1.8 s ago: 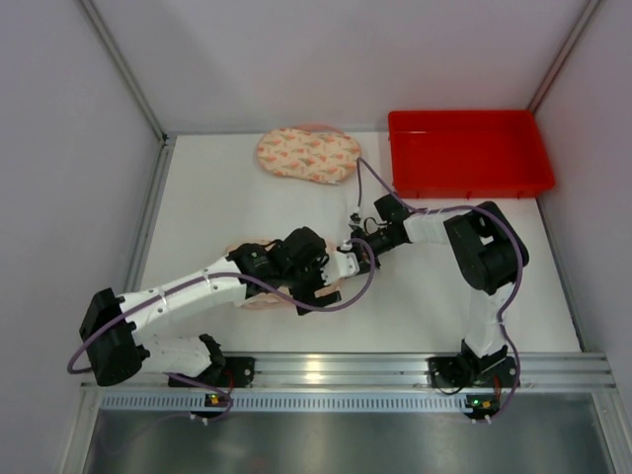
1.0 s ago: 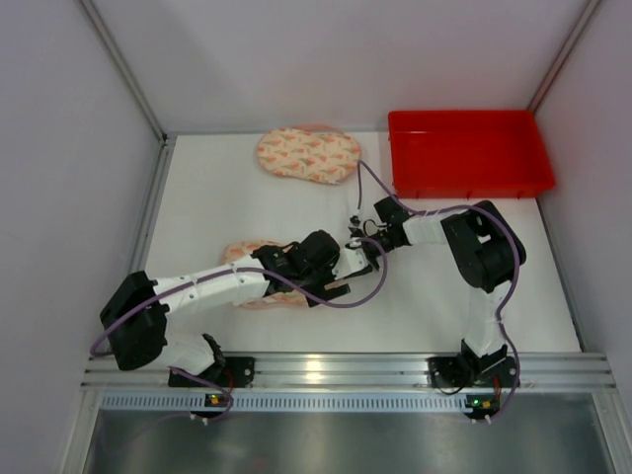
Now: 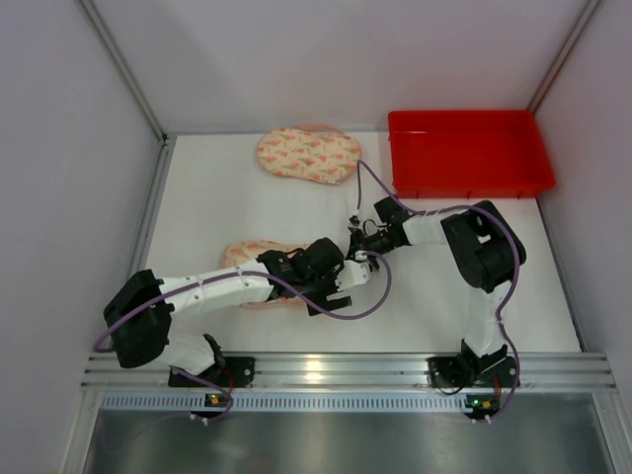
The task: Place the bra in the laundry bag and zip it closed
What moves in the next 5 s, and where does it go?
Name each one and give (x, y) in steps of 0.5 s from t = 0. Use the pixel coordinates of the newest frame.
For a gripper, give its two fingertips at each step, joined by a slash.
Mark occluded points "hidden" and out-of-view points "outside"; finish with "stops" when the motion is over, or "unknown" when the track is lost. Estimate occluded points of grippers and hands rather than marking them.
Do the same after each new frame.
robot's left gripper: (319, 271)/(327, 304) (311, 264)/(321, 295) (316, 264)/(324, 297) (311, 261)/(320, 293) (316, 259)/(325, 289) (319, 263)/(327, 295) (318, 285)/(319, 319) (327, 284)/(327, 301) (321, 285)/(321, 303) (321, 283)/(322, 303) (320, 276)/(322, 290)

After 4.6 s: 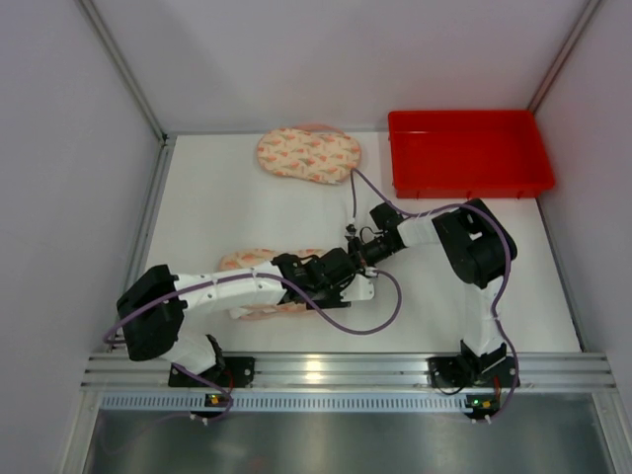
robot's left gripper: (320, 280)/(321, 298) (322, 278)/(324, 295) (323, 281)/(325, 309) (352, 293)/(347, 317) (356, 292)/(347, 314) (350, 291)/(338, 312) (343, 291)/(335, 306) (335, 299)/(335, 299) (338, 298)/(332, 310) (349, 288)/(338, 308) (348, 280)/(343, 294)

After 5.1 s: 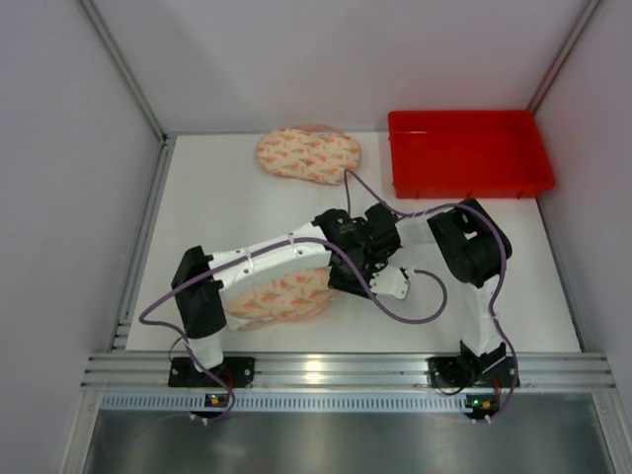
floral mesh laundry bag: (278, 288) (278, 288) (278, 287) (279, 286) (280, 285) (280, 283) (279, 281) (276, 283) (280, 278) (279, 281) (280, 270)
robot's left gripper: (347, 276)/(342, 290) (326, 283)/(328, 296) (336, 284)/(341, 298) (334, 287)/(339, 297) (330, 287)/(333, 294) (329, 291)/(329, 291) (306, 313)/(306, 313) (310, 290)/(310, 290) (320, 276)/(320, 276) (317, 279)/(317, 279) (301, 289)/(301, 289)
robot's right gripper: (334, 288)/(334, 288) (332, 285)/(332, 285) (332, 282)/(332, 282) (332, 280)/(332, 280) (332, 280)/(332, 280) (332, 279)/(332, 280) (338, 272)/(338, 272) (333, 256)/(346, 272) (329, 261)/(342, 273) (323, 256)/(323, 256) (324, 243)/(325, 244)

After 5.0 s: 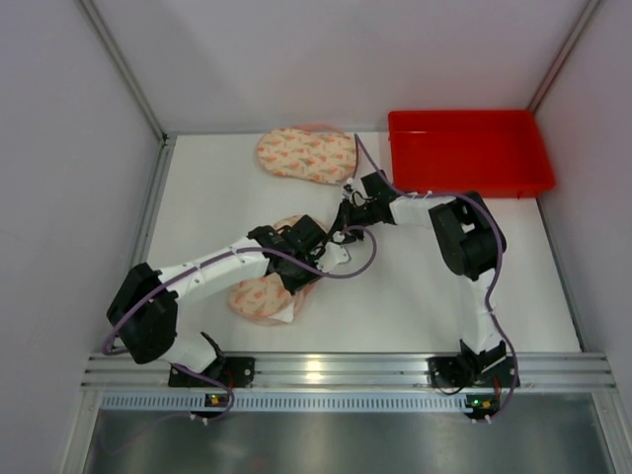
floral mesh laundry bag: (279, 271) (286, 268) (292, 268) (291, 260) (294, 256) (292, 254) (291, 252) (292, 250) (293, 249) (295, 247) (292, 251)
robot's left gripper: (300, 289)/(300, 289) (308, 272)/(308, 272) (314, 267)/(314, 267) (313, 283)/(313, 283) (315, 272)/(315, 272) (306, 254)/(313, 276) (290, 258)/(302, 285) (287, 250)/(300, 276) (279, 244)/(293, 269) (288, 238)/(301, 265) (289, 252)/(300, 281)
robot's right gripper: (324, 243)/(324, 244) (333, 240)/(346, 251) (312, 260)/(315, 263) (314, 250)/(315, 252) (315, 252)/(325, 262) (310, 260)/(310, 260) (307, 258)/(307, 258) (307, 256)/(307, 256) (307, 256)/(307, 256) (308, 256)/(308, 256) (307, 261)/(307, 261)

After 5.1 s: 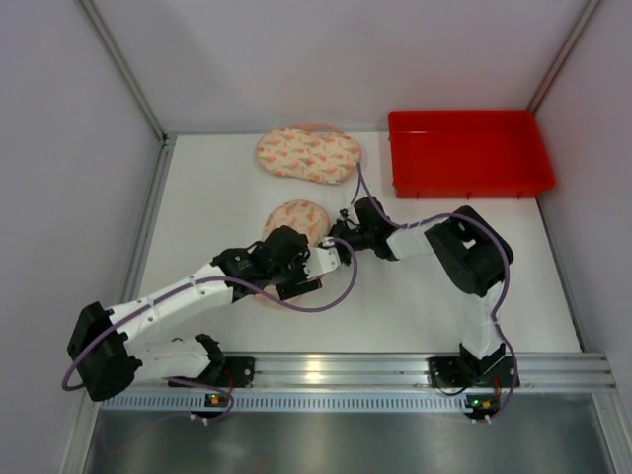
floral mesh laundry bag: (291, 253) (289, 254) (289, 254) (289, 255) (287, 257) (287, 262) (283, 264) (283, 255) (277, 259) (270, 259) (266, 254)
robot's left gripper: (291, 258)/(299, 285) (319, 268)/(318, 277) (325, 266)/(323, 280) (314, 264)/(314, 270) (313, 272)/(313, 272) (310, 287)/(310, 287) (302, 304)/(302, 304) (318, 284)/(318, 284) (314, 287)/(314, 287) (310, 302)/(310, 302) (313, 274)/(313, 274)
robot's right gripper: (307, 262)/(307, 262) (307, 262)/(307, 262) (306, 262)/(306, 262) (306, 262)/(306, 262) (306, 264)/(306, 264) (307, 266)/(307, 266) (303, 250)/(311, 262) (314, 245)/(324, 256) (308, 258)/(308, 258) (299, 250)/(305, 255) (314, 234)/(329, 248)

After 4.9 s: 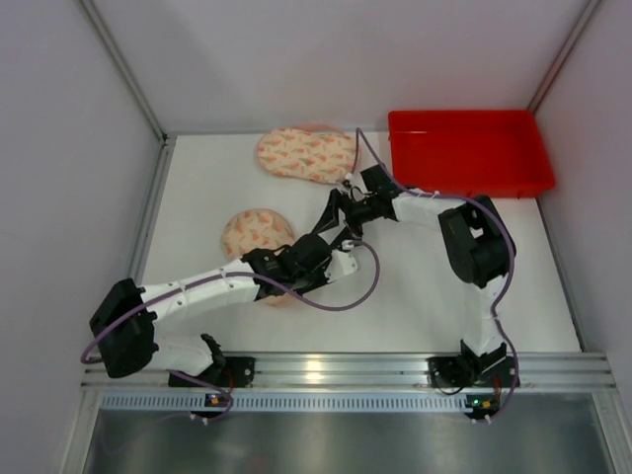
floral mesh laundry bag: (266, 255) (264, 251) (263, 249) (269, 233) (276, 214) (284, 219) (286, 224) (283, 224) (283, 220) (277, 216) (275, 215)
robot's left gripper: (312, 279)/(312, 279) (315, 264)/(315, 264) (309, 261)/(309, 261) (297, 254)/(297, 254) (283, 253)/(283, 253) (294, 248)/(294, 248) (294, 259)/(294, 259) (289, 258)/(289, 258) (282, 251)/(282, 251) (261, 240)/(261, 240) (251, 236)/(251, 236)
robot's right gripper: (313, 234)/(328, 248) (307, 255)/(314, 262) (306, 259)/(306, 259) (314, 238)/(314, 238) (317, 222)/(329, 240) (339, 212)/(355, 208) (325, 255)/(329, 228) (302, 260)/(301, 235) (290, 250)/(290, 250) (293, 242)/(293, 242) (299, 238)/(299, 238)

